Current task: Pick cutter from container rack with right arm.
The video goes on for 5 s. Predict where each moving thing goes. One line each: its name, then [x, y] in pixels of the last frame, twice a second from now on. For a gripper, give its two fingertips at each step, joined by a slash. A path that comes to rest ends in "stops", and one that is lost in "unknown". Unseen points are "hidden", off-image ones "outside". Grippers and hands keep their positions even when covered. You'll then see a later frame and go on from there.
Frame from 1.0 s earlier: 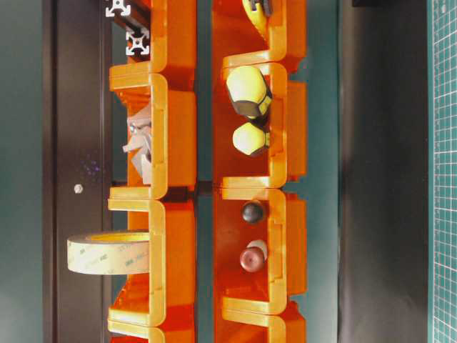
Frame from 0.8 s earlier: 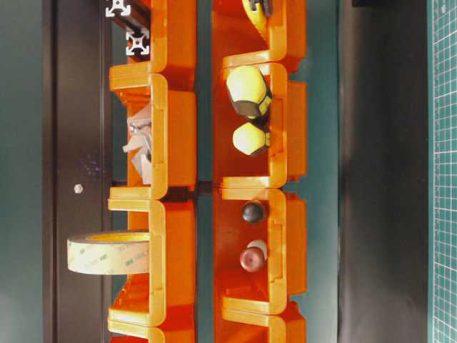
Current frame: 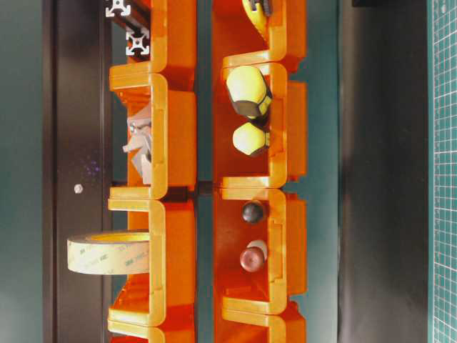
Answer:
yellow utility cutter: [258, 13] [258, 13] [258, 13] [258, 13] [258, 13] [258, 13] [256, 14] [231, 12] [169, 7] [122, 30] [217, 92]
black robot gripper: outside outside outside outside outside [257, 14]/[281, 7] [256, 19]/[273, 13] [208, 15]/[225, 11] outside outside outside

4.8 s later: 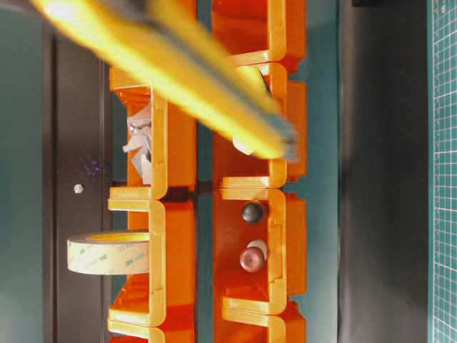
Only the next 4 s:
yellow utility cutter: [163, 63] [308, 141] [431, 205] [452, 190] hidden hidden hidden hidden hidden
black robot gripper: outside outside [407, 220]/[445, 202] [449, 218]/[456, 194] outside outside outside outside [272, 61]/[298, 27]

